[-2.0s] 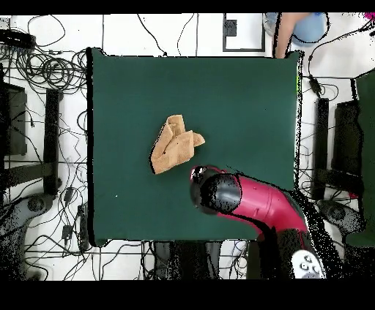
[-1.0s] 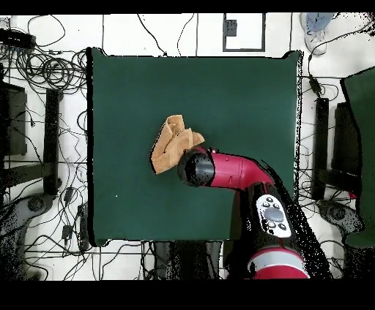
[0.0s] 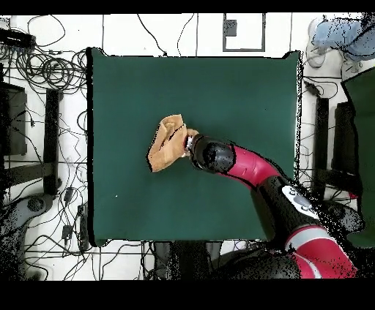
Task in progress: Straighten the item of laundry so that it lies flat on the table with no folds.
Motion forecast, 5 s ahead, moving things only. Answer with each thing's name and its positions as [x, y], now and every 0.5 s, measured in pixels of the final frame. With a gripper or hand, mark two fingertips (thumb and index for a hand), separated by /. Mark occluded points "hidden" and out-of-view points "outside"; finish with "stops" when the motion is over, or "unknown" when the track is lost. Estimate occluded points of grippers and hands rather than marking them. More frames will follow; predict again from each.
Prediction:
tan towel: [171, 143] [168, 141] [166, 140] [165, 140] [165, 140] [164, 136] [172, 130] [189, 125] [203, 122] [202, 121] [209, 126]
robot gripper: [182, 136]/[181, 152] [176, 133]/[174, 149] [174, 132]/[171, 147] [172, 137]/[171, 143] [172, 140]/[172, 145] [171, 139]/[172, 145] [180, 135]/[181, 140] [197, 129]/[199, 134] [210, 119]/[212, 123] [214, 125]/[217, 129] [225, 129]/[228, 134]

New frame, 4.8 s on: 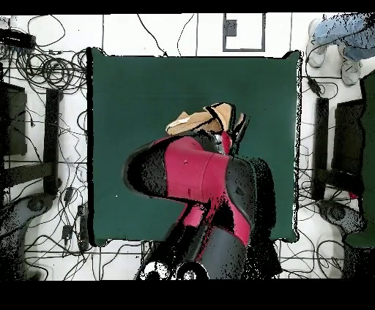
tan towel: [207, 126] [212, 127] [223, 128] [246, 127] [287, 114] [267, 103] [238, 102] [227, 106] [233, 102] [239, 111] [234, 118]
robot gripper: [223, 129]/[226, 133] [227, 129]/[230, 134] [238, 130]/[241, 135] [264, 130]/[267, 135] [305, 115]/[308, 120] [287, 105]/[290, 110] [253, 101]/[256, 106] [244, 104]/[246, 108] [253, 105]/[256, 109] [253, 120]/[256, 123] [244, 126]/[247, 129]

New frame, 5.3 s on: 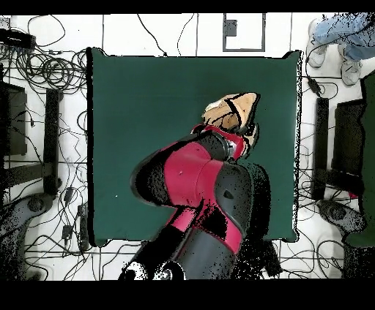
tan towel: [230, 120] [221, 119] [215, 122] [211, 124] [208, 127] [206, 129] [205, 130] [204, 132] [201, 133] [200, 133] [198, 133]
robot gripper: [238, 128]/[242, 131] [225, 128]/[229, 130] [216, 132]/[220, 135] [211, 135]/[215, 137] [208, 137]/[212, 139] [204, 138]/[208, 142] [200, 141]/[204, 144] [189, 143]/[192, 147] [177, 142]/[179, 146] [173, 141]/[175, 145] [169, 140]/[171, 145]

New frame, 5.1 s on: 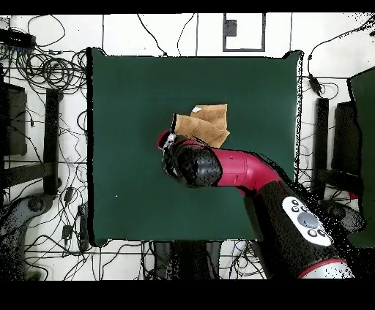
tan towel: [198, 133] [194, 134] [190, 134] [187, 134] [180, 132] [176, 129] [174, 128] [173, 127] [170, 129] [166, 130] [166, 130]
yellow tub with pink lid: hidden hidden hidden hidden [328, 50] [320, 45] [331, 52] [345, 66] [358, 75] [371, 83] hidden
robot gripper: [168, 140]/[171, 144] [158, 142]/[160, 147] [150, 144]/[152, 148] [145, 145]/[147, 150] [137, 144]/[139, 148] [134, 143]/[136, 148] [133, 140]/[136, 145] [135, 139]/[137, 144] [128, 141]/[133, 149] [118, 141]/[129, 158] [126, 142]/[136, 159]
human hand: outside outside outside outside [324, 52]/[315, 49] [314, 43]/[309, 43] [326, 52]/[320, 52] [339, 63]/[331, 65] [352, 71]/[344, 73] [366, 80]/[359, 81] outside

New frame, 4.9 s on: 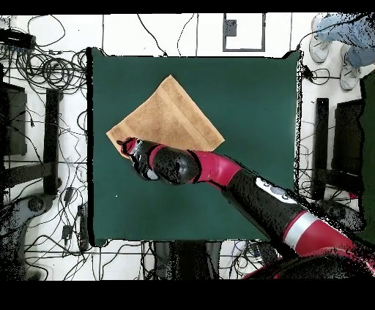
robot gripper: [118, 142]/[128, 159] [144, 143]/[152, 159] [172, 131]/[180, 146] [211, 119]/[219, 135] [223, 122]/[230, 138] [206, 125]/[212, 141] [191, 122]/[197, 138] [184, 121]/[190, 136] [179, 120]/[185, 135] [176, 123]/[182, 139] [179, 129]/[185, 144]
human hand: outside outside outside outside outside outside outside outside [350, 46]/[342, 41] [346, 36]/[339, 31] [345, 25]/[338, 20]

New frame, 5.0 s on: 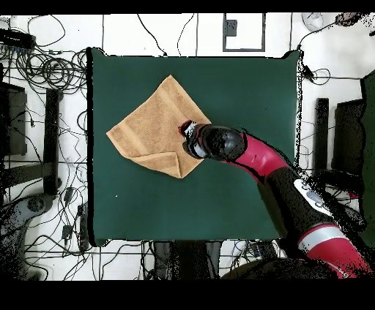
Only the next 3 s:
robot gripper: [179, 129]/[185, 144] [177, 142]/[185, 156] [172, 151]/[181, 164] [164, 152]/[174, 165] [155, 153]/[166, 166] [140, 162]/[150, 174] [139, 171]/[151, 181]

